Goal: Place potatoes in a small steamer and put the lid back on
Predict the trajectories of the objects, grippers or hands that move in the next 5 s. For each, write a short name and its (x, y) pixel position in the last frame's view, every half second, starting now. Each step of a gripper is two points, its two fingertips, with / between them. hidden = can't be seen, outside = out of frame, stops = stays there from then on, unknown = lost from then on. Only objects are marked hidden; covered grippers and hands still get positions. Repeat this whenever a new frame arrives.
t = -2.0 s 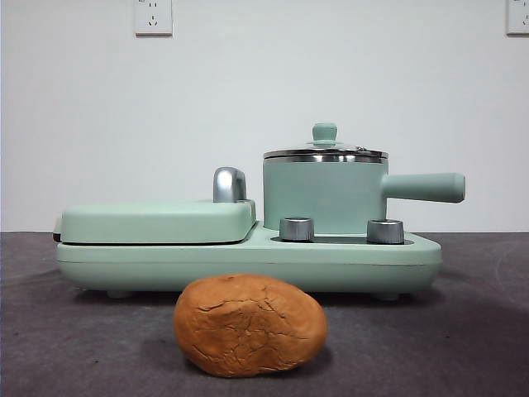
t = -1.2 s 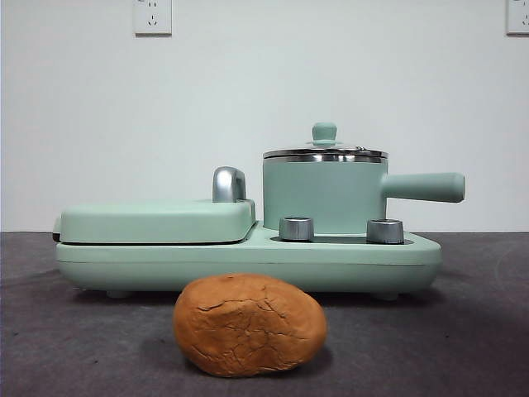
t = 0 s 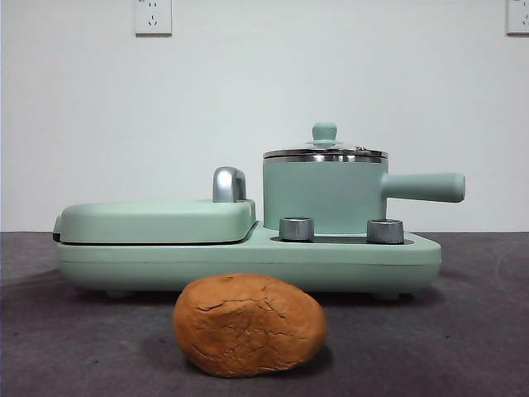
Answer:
glass lid with green knob: (326, 146) (326, 146) (326, 146) (326, 146) (326, 146) (326, 146) (326, 146) (326, 146) (323, 139) (319, 126) (299, 79)
left gripper: outside outside outside (171, 18)/(205, 0) (250, 69)/(283, 50) (306, 100)/(338, 87) (313, 129)/(346, 123) (312, 137)/(340, 133) (312, 128)/(334, 126) (308, 112)/(330, 110) (288, 63)/(311, 59)
right gripper: outside (513, 5)/(522, 16) (515, 11)/(526, 27) (508, 4)/(525, 24) (498, 1)/(517, 9) (496, 0)/(515, 5) (496, 0)/(515, 5) (496, 0)/(515, 5) (496, 0)/(515, 6) stops

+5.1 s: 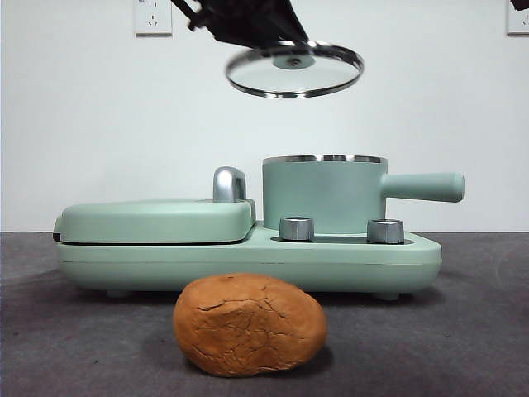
glass lid with green knob: (294, 68) (247, 57) (194, 57) (180, 34) (178, 37) (174, 40) stops
brown potato: (250, 325) (250, 325) (250, 325) (250, 325) (250, 325) (253, 323) (284, 282) (362, 135) (347, 98) (333, 132) (327, 168)
left gripper: (283, 50)/(307, 46) (236, 42)/(262, 35) (186, 37)/(214, 31) (171, 13)/(200, 8) (168, 16)/(199, 11) (165, 19)/(195, 14) stops
right gripper: (497, 0)/(517, 9) (489, 7)/(510, 27) (420, 51)/(444, 84) (312, 138)/(341, 158) (246, 248)/(287, 242) (243, 319)/(284, 303) (285, 299)/(322, 283) (358, 141)/(397, 135) (340, 100)/(378, 99) (327, 135)/(358, 132) (320, 174)/(347, 170)

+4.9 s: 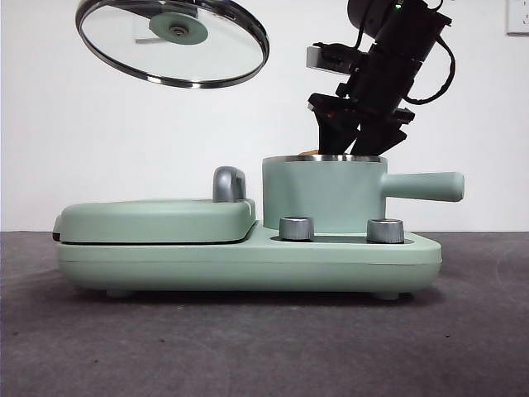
glass lid with green knob: (172, 41) (174, 40) (190, 34) (245, 97) (299, 109) (322, 134) (324, 141) (326, 145) stops
left gripper: (164, 20)/(194, 15) (166, 19)/(196, 14) (181, 14)/(210, 9) (235, 77)/(259, 72) (287, 93)/(310, 88) (311, 123)/(332, 121) (314, 130)/(336, 128) (315, 137)/(337, 135) (315, 134)/(337, 132) (306, 107)/(329, 102) (248, 67)/(276, 49)
right gripper: (322, 172)/(347, 169) (313, 177)/(347, 173) (350, 45)/(387, 55) outside outside outside outside outside outside outside outside

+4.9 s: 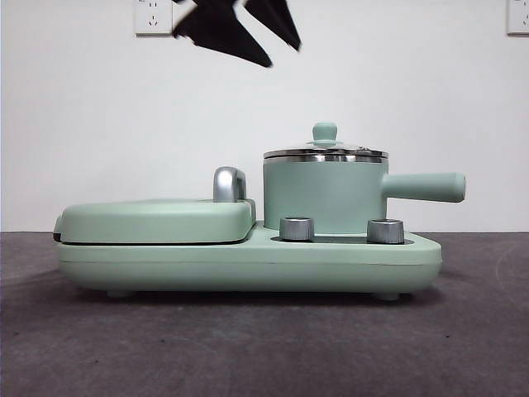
left gripper: (271, 66)/(299, 50) (156, 69)/(187, 45) (86, 52)/(117, 25) (80, 31)/(97, 5) (84, 26)/(93, 0) outside outside outside outside outside outside
right gripper: outside outside (427, 3)/(460, 27) (418, 1)/(451, 13) (413, 0)/(446, 6) (413, 0)/(446, 6) (413, 0)/(446, 6) (413, 0)/(446, 6) (465, 22)/(482, 29) outside outside

